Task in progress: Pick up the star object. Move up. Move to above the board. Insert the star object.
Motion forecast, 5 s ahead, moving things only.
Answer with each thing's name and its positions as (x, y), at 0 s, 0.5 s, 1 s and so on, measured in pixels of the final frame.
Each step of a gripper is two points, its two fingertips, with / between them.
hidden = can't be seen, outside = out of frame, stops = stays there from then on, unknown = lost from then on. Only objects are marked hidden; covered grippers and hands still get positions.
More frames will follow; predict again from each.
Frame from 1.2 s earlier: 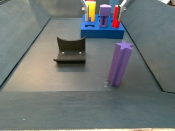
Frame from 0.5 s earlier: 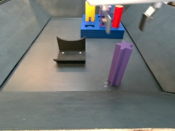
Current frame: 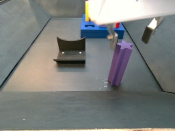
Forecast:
purple star peg: (120, 64) (119, 64) (119, 64) (118, 62) (116, 60) (117, 51) (123, 42) (134, 34) (144, 27) (135, 18) (121, 9)
gripper: (115, 48)/(143, 42) (109, 59)/(134, 53) (113, 60)/(129, 56) (114, 57)/(125, 54) (111, 55)/(122, 52) (112, 45)/(125, 43) (118, 38)/(132, 37) (131, 26)/(148, 24) (143, 1)/outside outside outside

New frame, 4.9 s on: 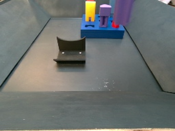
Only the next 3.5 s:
purple star peg: (124, 10) (112, 5) (106, 2) hidden hidden (108, 2) (110, 5) (113, 8)

